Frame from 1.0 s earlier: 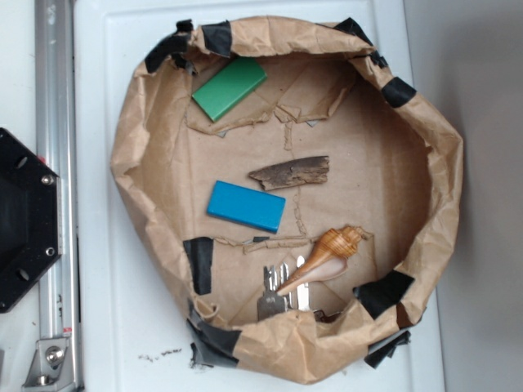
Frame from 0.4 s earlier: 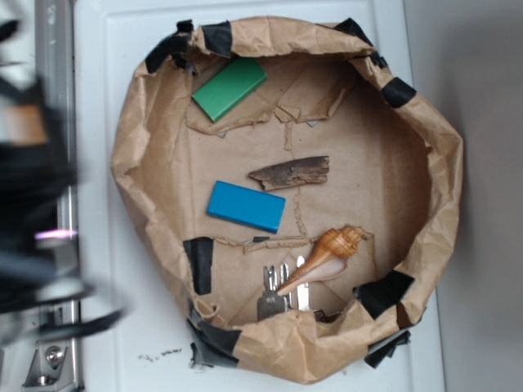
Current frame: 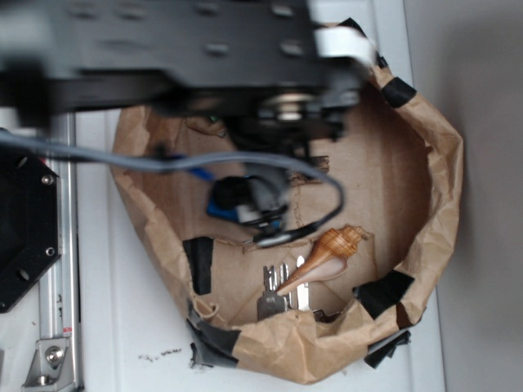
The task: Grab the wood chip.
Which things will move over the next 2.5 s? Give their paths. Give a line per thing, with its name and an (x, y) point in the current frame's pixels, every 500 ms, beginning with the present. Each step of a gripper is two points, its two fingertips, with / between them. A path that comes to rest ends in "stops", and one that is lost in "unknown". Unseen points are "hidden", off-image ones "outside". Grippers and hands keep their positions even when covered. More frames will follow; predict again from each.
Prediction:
brown wood chip: (291, 173) (291, 173) (291, 173) (295, 170) (294, 171) (304, 183)
black robot gripper: (260, 204)/(252, 102) (317, 208)/(312, 114) (311, 219)/(306, 132) (312, 193)/(308, 150) (309, 186)/(306, 156) (324, 199)/(321, 166)

